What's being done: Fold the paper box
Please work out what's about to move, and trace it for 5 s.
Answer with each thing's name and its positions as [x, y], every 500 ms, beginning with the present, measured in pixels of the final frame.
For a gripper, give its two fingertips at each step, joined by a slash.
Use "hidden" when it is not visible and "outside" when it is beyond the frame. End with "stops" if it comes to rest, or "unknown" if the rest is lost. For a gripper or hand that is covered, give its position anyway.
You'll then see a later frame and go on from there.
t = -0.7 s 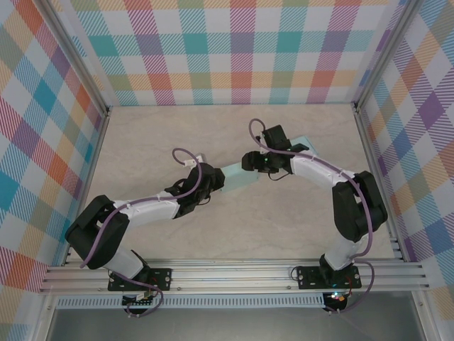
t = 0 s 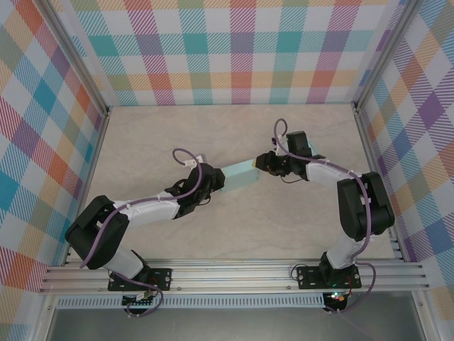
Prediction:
light blue paper box: [236, 175] [236, 175] [233, 175] [232, 174] [232, 174] [232, 174] [232, 173] [236, 165] [239, 159] stops
robot's left gripper: [216, 176]/[220, 175] [216, 177]/[218, 176] [209, 179]/[215, 177] [200, 163]/[222, 170] [222, 155]/[233, 175] [227, 160]/[233, 179] [227, 166]/[230, 177] [231, 158]/[233, 167] [236, 154]/[238, 171] [230, 152]/[237, 177] [164, 149]/[190, 159]
robot's right gripper: [255, 165]/[259, 167] [255, 165]/[257, 166] [253, 164]/[254, 165] [251, 163]/[254, 165] [250, 164]/[261, 170] [257, 156]/[276, 163] [269, 160]/[291, 167] [284, 159]/[307, 167] [293, 161]/[318, 169] [296, 162]/[321, 171] [303, 172]/[329, 179]

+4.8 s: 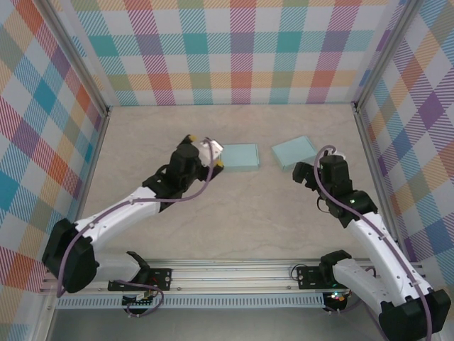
robot's left gripper: [196, 140]/[216, 160] [143, 168]/[170, 168] [151, 174]/[176, 175] [151, 166]/[176, 168] [148, 170]/[172, 171] [147, 167]/[170, 167] stops
robot's right gripper: [300, 168]/[326, 176] [303, 176]/[330, 180] [305, 173]/[332, 175] [308, 172]/[335, 175] [308, 171]/[335, 174] [310, 171]/[337, 174] [310, 171]/[336, 174] [308, 168]/[333, 170] [302, 167]/[326, 166] [296, 168]/[319, 166] [297, 163]/[320, 160]

